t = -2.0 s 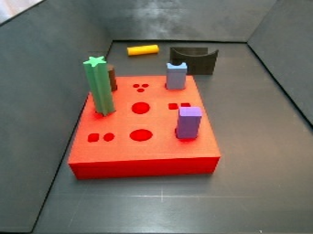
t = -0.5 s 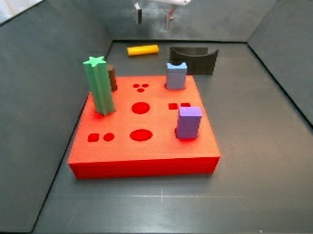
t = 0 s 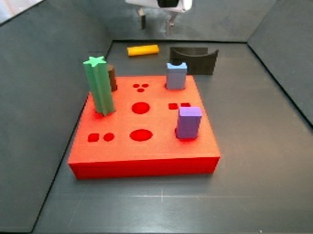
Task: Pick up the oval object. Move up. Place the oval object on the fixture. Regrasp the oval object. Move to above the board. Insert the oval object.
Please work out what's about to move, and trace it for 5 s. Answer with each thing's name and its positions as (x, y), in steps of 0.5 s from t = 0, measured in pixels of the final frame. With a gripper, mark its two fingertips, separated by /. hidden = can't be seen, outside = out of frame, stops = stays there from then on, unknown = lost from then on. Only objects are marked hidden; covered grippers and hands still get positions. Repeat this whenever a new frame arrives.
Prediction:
yellow oval peg: (143, 50) (143, 50) (143, 50) (143, 50) (143, 50) (143, 50) (143, 49) (143, 48) (142, 45) (142, 37) (142, 27)
gripper: (168, 35)/(146, 30) (170, 38)/(150, 32) (166, 45)/(148, 38) (159, 50)/(144, 42) (157, 57)/(144, 48) (156, 57)/(144, 47) (151, 54)/(146, 50) (151, 54)/(146, 50) (151, 51)/(145, 47) (152, 42)/(146, 38) (152, 31)/(147, 28)

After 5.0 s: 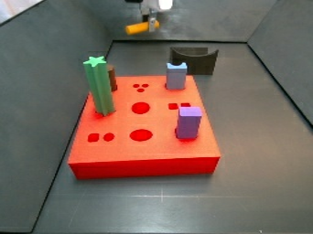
yellow oval peg: (142, 27) (142, 14) (141, 0) hidden (169, 0) (188, 0) (196, 0) (197, 0) (196, 7) (194, 27) (193, 38)
gripper: (152, 31)/(147, 28) (153, 18)/(147, 15) outside outside outside outside (203, 2)/(189, 2) (203, 3)/(188, 3) (202, 10)/(187, 10) (199, 37)/(186, 37) (198, 56)/(186, 56)

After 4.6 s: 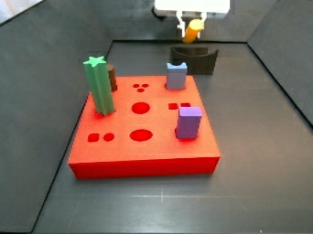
yellow oval peg: (193, 31) (193, 39) (192, 47) (191, 55) stops
gripper: (198, 40)/(185, 40) (198, 59)/(186, 58) (207, 53)/(180, 53) (212, 33)/(182, 32) (216, 20)/(185, 18) (224, 1)/outside (224, 3)/outside (222, 2)/outside outside outside outside

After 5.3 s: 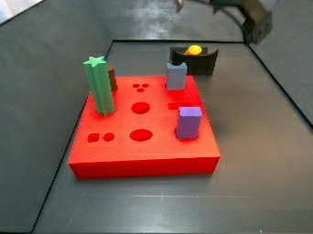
yellow oval peg: (191, 55) (191, 55) (191, 55) (192, 53) (195, 42) (200, 30) hidden hidden hidden hidden hidden
gripper: (212, 14)/(180, 13) (208, 36)/(178, 36) (207, 52)/(179, 52) (207, 52)/(179, 53) (204, 42)/(190, 43) (210, 19)/(195, 19) outside outside outside outside outside

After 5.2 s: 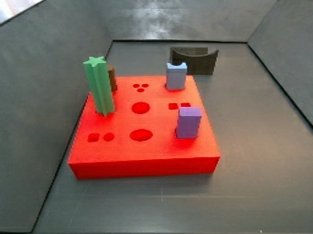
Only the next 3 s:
yellow oval peg: hidden (159, 8) (159, 46) (148, 85) (144, 102) (141, 116) (137, 129)
gripper: outside outside (177, 42)/(149, 39) (161, 84)/(135, 83) (160, 96)/(135, 94) (157, 103)/(133, 102) (150, 124)/(126, 124)

